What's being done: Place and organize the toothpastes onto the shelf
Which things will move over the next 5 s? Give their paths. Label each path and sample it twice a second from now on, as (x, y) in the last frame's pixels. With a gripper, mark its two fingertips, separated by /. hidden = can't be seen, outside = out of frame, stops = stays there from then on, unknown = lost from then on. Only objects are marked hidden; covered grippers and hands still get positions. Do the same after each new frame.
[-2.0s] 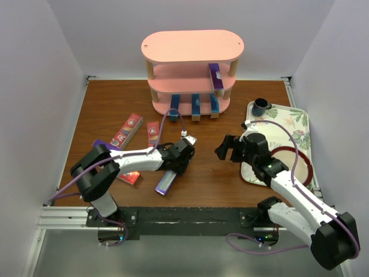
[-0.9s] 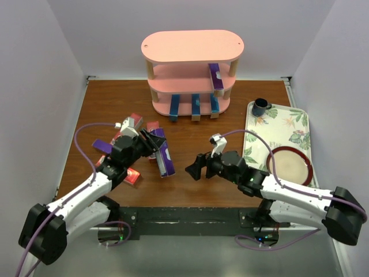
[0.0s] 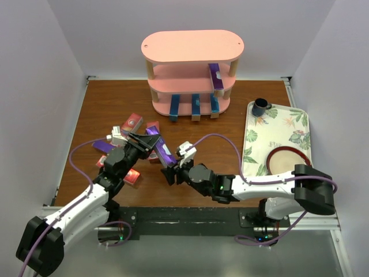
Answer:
purple toothpaste box: (161, 147) (160, 146) (164, 126) (183, 82) hidden hidden (192, 81) stops
robot's left gripper: (157, 140)/(159, 135) (154, 140)/(159, 132) (119, 122)/(138, 117) (108, 132)/(131, 132) (109, 133)/(132, 133) (110, 133)/(133, 133) (110, 133)/(133, 134) (106, 137)/(128, 133) (95, 147)/(114, 137) (88, 153)/(103, 140) (93, 150)/(104, 141)
robot's right gripper: (161, 170)/(172, 162) (165, 166)/(172, 161) (167, 146)/(175, 142) (180, 101)/(189, 99) (187, 90)/(195, 89) (186, 89)/(200, 87) (183, 89)/(204, 87) (198, 119)/(219, 112) (206, 141)/(226, 134) (207, 145)/(226, 137) (206, 145)/(224, 136)

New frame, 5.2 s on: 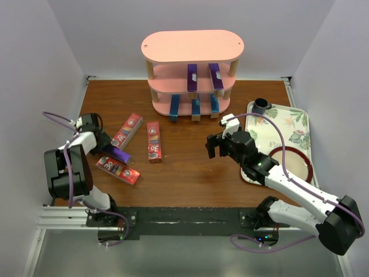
purple toothpaste box: (114, 152) (112, 146) (122, 142) (140, 140) (150, 140) (153, 140) (154, 140) (158, 137) (162, 114) (160, 88) hidden
red toothpaste box: (118, 170) (114, 174) stops
robot's left gripper: (97, 151)/(105, 143) (96, 142)/(103, 136) (105, 127)/(110, 122) (134, 125)/(138, 121) (147, 122)/(148, 120) (151, 120)/(150, 119) (150, 121)/(149, 119) (146, 124)/(150, 119) (99, 121)/(118, 111) (92, 131)/(115, 123) (93, 131)/(116, 124)
robot's right gripper: (206, 144)/(224, 136) (206, 144)/(224, 136) (202, 147)/(220, 139) (177, 159)/(192, 150) (164, 156)/(174, 151) (158, 157)/(165, 152) (159, 158)/(161, 156) (164, 154)/(168, 151) (167, 131)/(175, 128) (162, 105)/(170, 102) (169, 92)/(179, 90)

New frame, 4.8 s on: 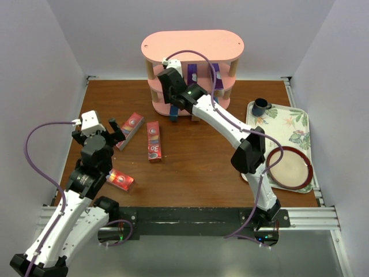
robot's left gripper: (93, 131)/(115, 123) (93, 131)/(116, 124) (93, 131)/(116, 124) (94, 132)/(117, 125) (94, 132)/(117, 125) (94, 131)/(117, 125) (94, 131)/(117, 125) (95, 131)/(118, 125) (95, 131)/(118, 125) (96, 131)/(119, 125) (107, 132)/(129, 128)
robot's right gripper: (169, 95)/(178, 94) (163, 89)/(178, 87) (160, 94)/(180, 90) (159, 92)/(180, 88) (156, 95)/(176, 91) (154, 100)/(173, 95) (151, 106)/(170, 98) (144, 117)/(160, 108) (147, 106)/(164, 95) (149, 107)/(166, 97) (163, 110)/(181, 98)

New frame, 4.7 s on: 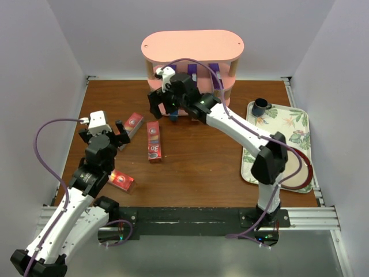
red toothpaste box: (154, 141) (154, 141) (154, 141) (154, 141) (154, 140) (154, 139) (153, 139) (143, 123) (130, 99) (144, 63) (160, 32)
robot's left gripper: (99, 131)/(122, 126) (122, 138)/(142, 136) (141, 157)/(161, 156) (140, 159)/(159, 158) (146, 157)/(164, 156) (148, 154)/(167, 151) (150, 154)/(161, 152) (138, 156)/(150, 152) (127, 129)/(141, 125) (135, 76)/(152, 76) (150, 58)/(166, 59)
robot's right gripper: (151, 110)/(168, 99) (184, 121)/(203, 110) (204, 139)/(224, 131) (209, 142)/(229, 135) (211, 143)/(231, 135) (211, 144)/(231, 136) (212, 145)/(232, 138) (213, 144)/(233, 138) (214, 144)/(234, 137) (214, 145)/(234, 138) (214, 147)/(234, 140)

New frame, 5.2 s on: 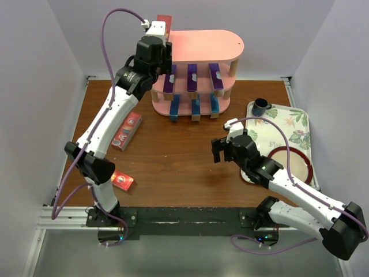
red toothpaste box: (163, 38) (163, 36) (163, 39) (163, 42) stops
red toothpaste box: (127, 132) (127, 132) (127, 132) (127, 132) (127, 132) (127, 132) (127, 132) (127, 132) (126, 134) (134, 141) (142, 144)
robot's left gripper: (152, 59)/(166, 60) (152, 57)/(167, 58) (150, 56)/(168, 56) (144, 57)/(168, 56) (116, 84)/(142, 83) (116, 123)/(136, 123) (118, 124)/(136, 124) (122, 125)/(139, 125) (124, 127)/(134, 126) (123, 136)/(132, 130) (136, 141)/(143, 133)
robot's right gripper: (213, 149)/(232, 142) (212, 149)/(232, 142) (212, 150)/(231, 142) (212, 150)/(231, 143) (212, 150)/(232, 143) (213, 151)/(232, 144) (212, 150)/(231, 143) (212, 151)/(231, 144) (210, 152)/(229, 144) (186, 162)/(202, 151) (155, 164)/(171, 156)

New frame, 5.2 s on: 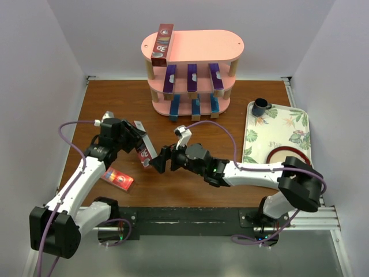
red toothpaste box: (144, 144) (145, 146) (147, 148) (164, 144) (189, 111) (199, 67) (198, 37) (191, 40) (192, 46) (194, 48) (195, 50)
robot's left gripper: (138, 141)/(144, 133) (139, 144)/(146, 136) (137, 142)/(146, 132) (116, 129)/(133, 122) (102, 125)/(123, 122) (103, 127)/(125, 124) stops
robot's right gripper: (149, 162)/(164, 155) (144, 162)/(154, 157) (148, 161)/(154, 158) (166, 163)/(173, 160) (198, 129)/(205, 128) (200, 80)/(208, 82) (195, 48)/(199, 54) (191, 48)/(194, 56) (191, 44)/(196, 56) (191, 49)/(200, 64) (194, 54)/(207, 67)

